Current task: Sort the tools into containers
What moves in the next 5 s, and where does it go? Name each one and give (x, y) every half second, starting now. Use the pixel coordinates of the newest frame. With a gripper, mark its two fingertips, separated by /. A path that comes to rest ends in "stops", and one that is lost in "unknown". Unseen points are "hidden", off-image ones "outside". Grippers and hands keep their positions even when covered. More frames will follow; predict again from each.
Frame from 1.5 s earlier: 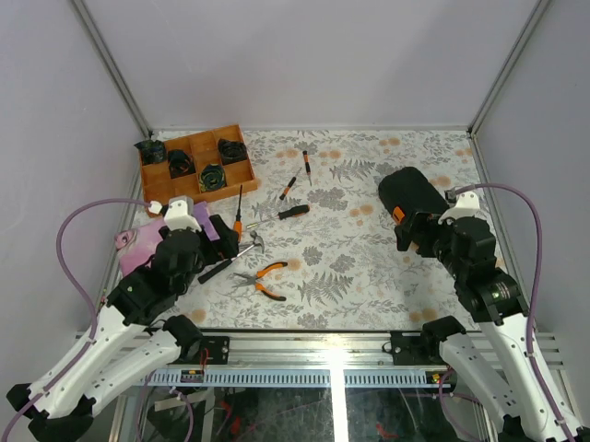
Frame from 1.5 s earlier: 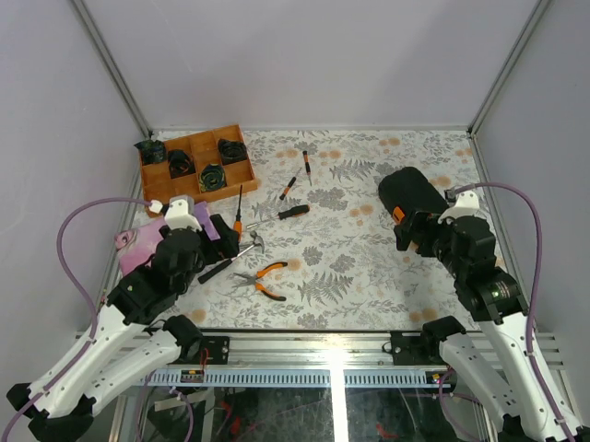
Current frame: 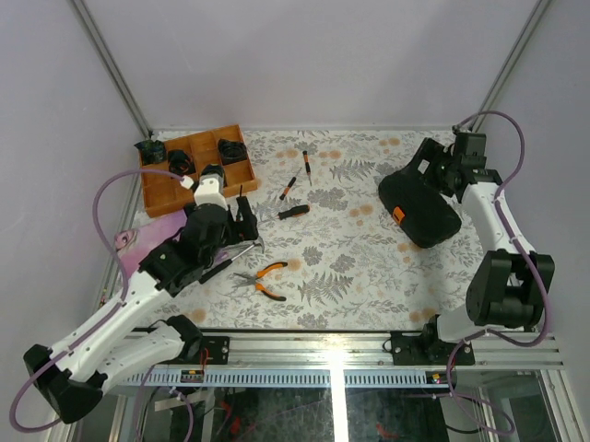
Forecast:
black tool case with orange latch: (419, 207) (419, 207) (419, 207) (419, 207) (417, 211) (406, 223) (394, 237) (382, 251) (369, 256) (355, 255) (355, 255)
robot's left gripper: (220, 221)/(254, 218) (224, 217)/(257, 213) (222, 216)/(256, 211) (227, 217)/(260, 214) (239, 217)/(271, 217) (239, 217)/(270, 217) (232, 215)/(263, 212) (233, 215)/(264, 211) (237, 227)/(266, 220) stops
robot's right gripper: (403, 171)/(429, 184) (419, 157)/(443, 170) (425, 159)/(448, 172) (419, 167)/(441, 179) (413, 180)/(433, 192) (385, 196)/(407, 205) (382, 220)/(406, 230) (381, 233)/(405, 243) (378, 245)/(398, 258) (362, 244)/(385, 257) (371, 246)/(395, 257)

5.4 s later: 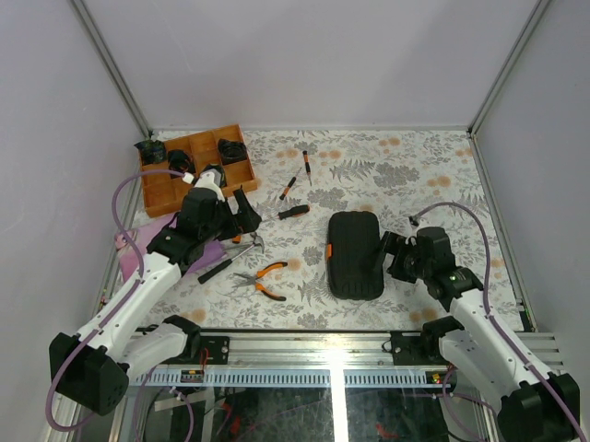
black tool case with orange latch: (355, 255) (353, 254) (350, 251) (346, 247) (343, 246) (341, 246) (339, 245) stops
robot's left gripper: (230, 225)/(260, 218) (234, 227)/(263, 220) (246, 235)/(272, 228) (252, 235)/(276, 226) (260, 233)/(280, 224) (262, 235)/(281, 226) (263, 243)/(281, 235) (265, 243)/(282, 234) (272, 244)/(291, 233) (289, 248)/(308, 237) (296, 250)/(314, 238)
robot's right gripper: (363, 261)/(386, 269) (357, 266)/(379, 273) (351, 253)/(374, 256) (345, 244)/(366, 247) (347, 238)/(366, 239) (352, 230)/(368, 232) (349, 232)/(361, 234) (348, 231)/(359, 233) (350, 228)/(358, 230) stops

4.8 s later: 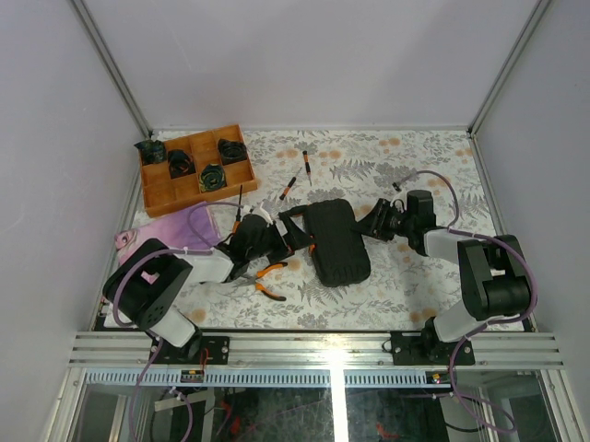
robot's left gripper: (295, 250)/(313, 239) (303, 246)/(320, 234) (313, 245)/(323, 233) (314, 243)/(323, 232) (312, 242)/(323, 231) (304, 245)/(316, 236) (306, 243)/(315, 236) (306, 243)/(314, 237) (296, 250)/(304, 244) (289, 254)/(298, 248) (285, 250)/(297, 246)
robot's right gripper: (353, 227)/(359, 230) (356, 227)/(361, 230) (356, 227)/(361, 230) (357, 227)/(361, 230) (358, 226)/(363, 230) (358, 227)/(363, 230) (358, 227)/(363, 230) (357, 228)/(362, 231) (357, 228)/(363, 231) (358, 227)/(364, 230) (366, 224)/(380, 228)

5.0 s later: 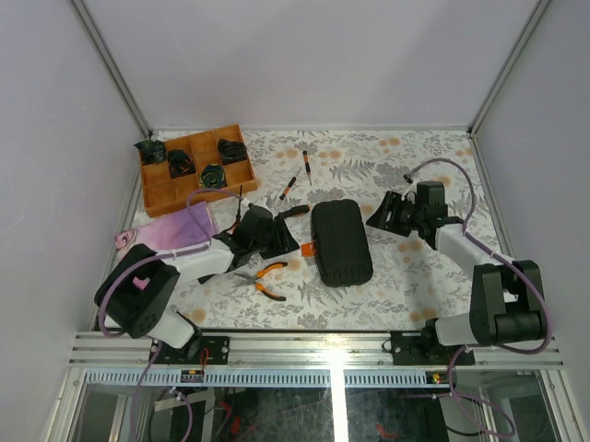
robot's left gripper: (285, 248)/(297, 244) (261, 204)/(287, 200) (249, 208)/(275, 200) (262, 240)/(286, 231) (280, 248)/(301, 243) (292, 243)/(306, 239) (297, 244)/(308, 241) (300, 242)/(308, 240) (305, 241)/(309, 239) stops
robot's right gripper: (367, 222)/(381, 226) (360, 232)/(378, 232) (358, 241)/(373, 241) (355, 242)/(368, 241) (359, 232)/(371, 230) (360, 230)/(373, 227) (360, 225)/(377, 222) (359, 224)/(378, 221) (344, 231)/(373, 222) (323, 253)/(350, 236) (325, 254)/(351, 237)

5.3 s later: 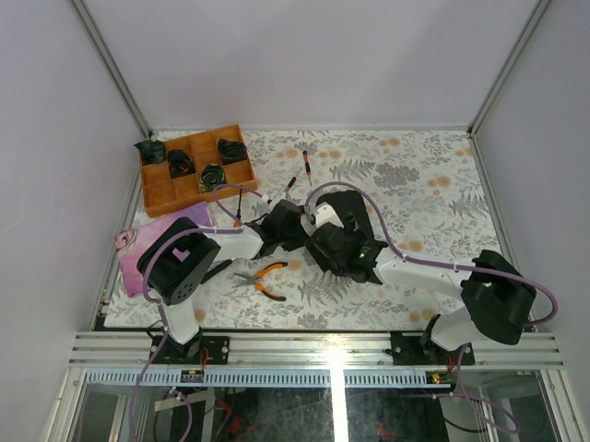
black tool case with orange latch: (346, 233) (348, 232) (350, 232) (351, 231) (351, 231) (350, 230) (351, 228) (358, 228) (367, 230) stops
robot's left gripper: (307, 241)/(309, 240) (307, 241)/(309, 240) (307, 241)/(309, 240) (307, 241)/(309, 240) (307, 241)/(309, 240) (308, 241)/(309, 240) (307, 240)/(308, 239) (307, 240)/(308, 239) (302, 241)/(303, 241) (289, 239)/(302, 235) (277, 185)/(299, 177)
robot's right gripper: (326, 253)/(352, 236) (327, 254)/(353, 237) (336, 242)/(365, 227) (338, 240)/(368, 225) (327, 258)/(350, 238) (331, 259)/(353, 238) (338, 245)/(364, 227) (388, 218)/(420, 213) (411, 226)/(444, 231) (386, 221)/(419, 223) (362, 227)/(388, 224)

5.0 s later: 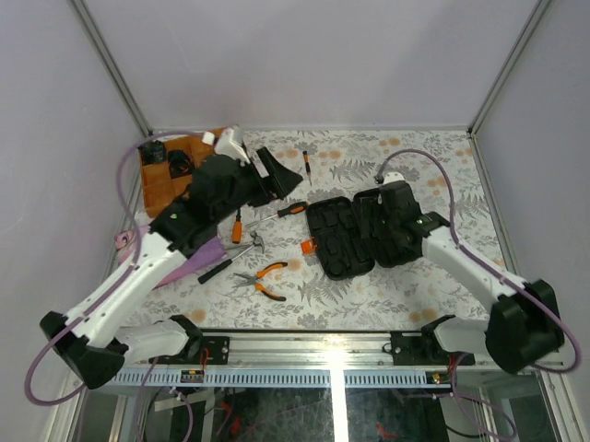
robot's left gripper: (276, 184)/(299, 176) (245, 147)/(269, 132) (243, 151)/(267, 134) (236, 151)/(259, 134) (227, 153)/(249, 135) (239, 189)/(267, 175) (234, 213)/(264, 199) (229, 233)/(259, 220) (228, 239)/(258, 226) (226, 248)/(257, 236) (233, 254)/(263, 251)
robot's right gripper: (362, 227)/(388, 224) (353, 220)/(370, 217) (357, 226)/(370, 222) (363, 227)/(377, 226) (364, 229)/(377, 229) (363, 215)/(380, 215) (361, 222)/(380, 222) (363, 241)/(381, 241) (364, 244)/(375, 244) (358, 235)/(373, 234) (366, 226)/(387, 225)

